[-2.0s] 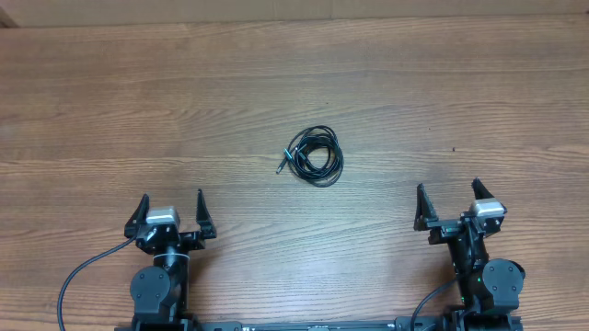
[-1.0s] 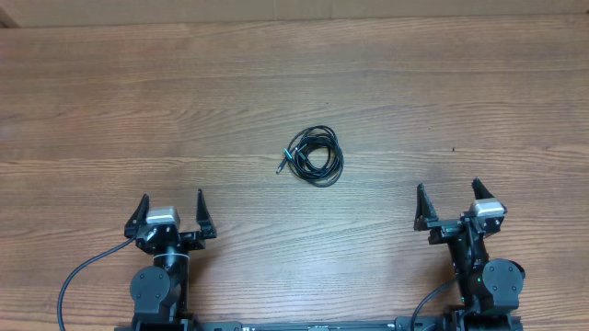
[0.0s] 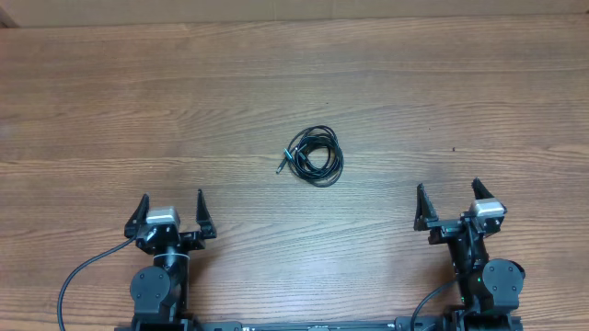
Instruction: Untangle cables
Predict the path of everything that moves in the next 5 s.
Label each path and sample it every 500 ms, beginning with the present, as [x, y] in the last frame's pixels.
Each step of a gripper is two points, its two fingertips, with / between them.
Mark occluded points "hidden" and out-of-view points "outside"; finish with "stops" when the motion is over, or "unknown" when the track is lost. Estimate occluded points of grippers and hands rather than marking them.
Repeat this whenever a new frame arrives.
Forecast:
robot's left gripper: [148, 197]/[199, 192] [148, 197]/[199, 192] [148, 197]/[199, 192] [148, 197]/[199, 192] [148, 197]/[199, 192] [148, 197]/[199, 192] [148, 197]/[199, 192] [148, 197]/[199, 192] [176, 192]/[221, 195] [192, 186]/[235, 200] [186, 188]/[232, 203]

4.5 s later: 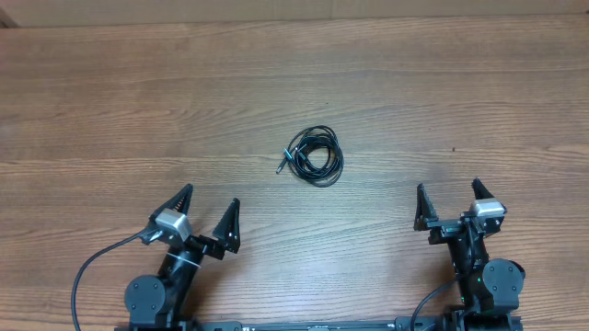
robot's left gripper: [192, 186]/[235, 200] [186, 188]/[232, 203] [164, 192]/[221, 211] [194, 170]/[243, 182] [183, 165]/[236, 168] [175, 153]/[234, 147] [181, 150]/[238, 144] [185, 148]/[241, 142] [184, 147]/[240, 142] [191, 144]/[244, 140] [192, 144]/[245, 140]

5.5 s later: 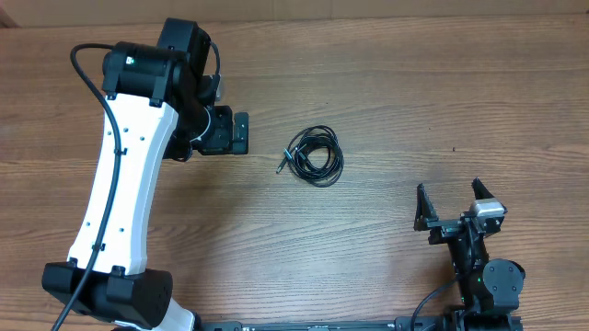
robot's left gripper: [193, 154]/[245, 151] [194, 156]/[246, 152] [196, 157]/[247, 153] [198, 151]/[248, 148] [198, 151]/[248, 148] [199, 158]/[249, 155] [203, 159]/[252, 155] [213, 176]/[259, 171] [224, 168]/[269, 162] [250, 171]/[294, 170] [256, 173]/[301, 174]

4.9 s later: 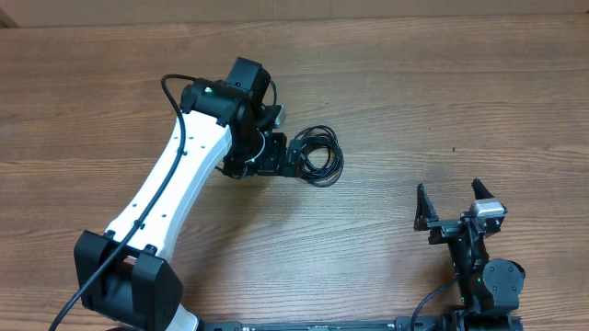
robot's left gripper: [256, 173]/[301, 174] [257, 174]/[301, 175] [262, 176]/[306, 179] [265, 191]/[308, 194] [267, 188]/[310, 192] [272, 177]/[314, 181] [275, 169]/[318, 173] [275, 165]/[318, 170] [275, 166]/[317, 171] [264, 151]/[308, 144] [261, 157]/[303, 145]

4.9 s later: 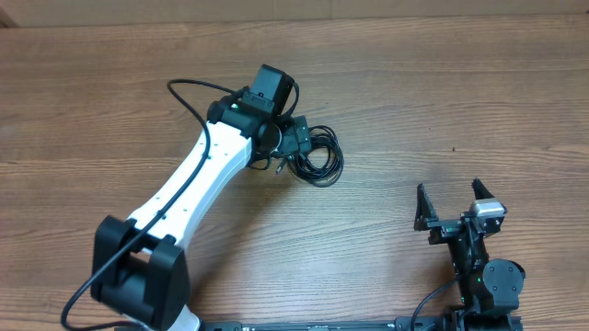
black cable bundle: [315, 156] [315, 156] [315, 156] [315, 156] [315, 156] [316, 157] [323, 147] [330, 131] [332, 131] [331, 129] [326, 130]
robot's left gripper: [260, 153]/[303, 142] [279, 176]/[313, 165] [293, 176]/[310, 169] [299, 175]/[314, 168] [300, 171]/[310, 167] [303, 169]/[306, 168] [303, 163]/[303, 162] [304, 139]/[304, 139] [293, 144]/[294, 144] [289, 135]/[289, 135] [303, 136]/[303, 136]

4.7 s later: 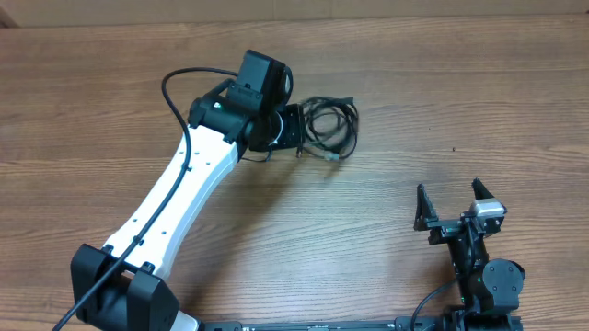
black cable bundle: [329, 127] [324, 132] [318, 137] [320, 139] [322, 141] [332, 137] [342, 133] [352, 130] [349, 129] [351, 125] [350, 121]
robot's left gripper: [298, 133]/[298, 133] [292, 142]/[293, 142] [273, 140]/[273, 140] [270, 142]/[271, 142] [289, 146]/[289, 146] [329, 132]/[330, 132] [312, 129]/[313, 129] [316, 127]/[317, 127] [316, 128]/[316, 128] [321, 127]/[321, 127] [327, 119]/[327, 118]
robot's right gripper: [422, 188]/[472, 181] [422, 188]/[472, 181] [422, 188]/[472, 181] [398, 200]/[440, 181] [387, 242]/[418, 195] [392, 228]/[420, 185] [401, 205]/[431, 186] [421, 184]/[459, 183] [373, 163]/[405, 161] [355, 159]/[389, 158] [376, 143]/[386, 143]

